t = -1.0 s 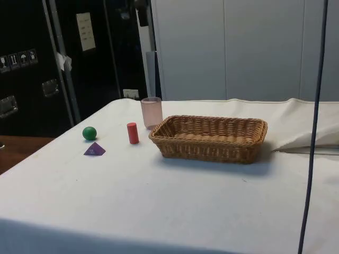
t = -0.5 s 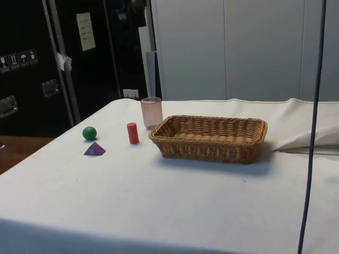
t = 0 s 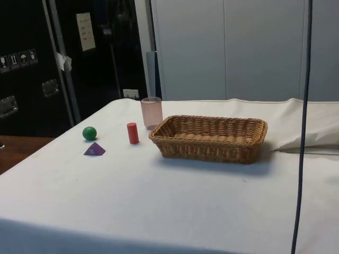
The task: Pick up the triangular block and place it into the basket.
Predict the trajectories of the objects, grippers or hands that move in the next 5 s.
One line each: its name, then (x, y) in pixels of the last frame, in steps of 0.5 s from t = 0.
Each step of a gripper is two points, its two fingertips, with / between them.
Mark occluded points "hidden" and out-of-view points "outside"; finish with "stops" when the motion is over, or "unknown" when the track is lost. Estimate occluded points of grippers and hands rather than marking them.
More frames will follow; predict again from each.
robot gripper: (120, 44)/(126, 36) (97, 58)/(114, 49) (82, 66)/(103, 56) (75, 78)/(95, 69) (74, 94)/(94, 83) (75, 108)/(95, 97) (77, 120)/(95, 108) (80, 132)/(96, 120) (83, 146)/(97, 133) (88, 148)/(97, 140) (93, 150)/(97, 147)

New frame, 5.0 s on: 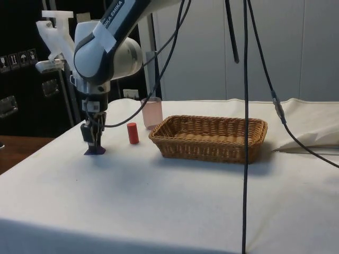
purple triangular block: (95, 150) (91, 138) (93, 124) (105, 110) (119, 102) (138, 101) (151, 106) (165, 115) (181, 123) (195, 129) (198, 130)
robot gripper: (93, 150)/(97, 147) (88, 139)/(93, 135) (90, 125)/(95, 121) (102, 111)/(107, 108) (117, 103)/(121, 99) (136, 102)/(139, 98) (150, 107)/(152, 103) (164, 115)/(166, 112) (180, 123)/(181, 119) (195, 130)/(195, 126) (199, 132)/(199, 126)

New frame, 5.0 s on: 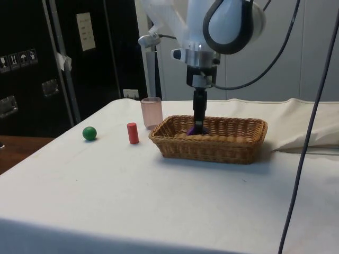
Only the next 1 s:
purple triangular block: (198, 130) (199, 143) (199, 143)
robot gripper: (199, 132)/(199, 126) (196, 131)/(198, 120) (182, 115)/(184, 105)

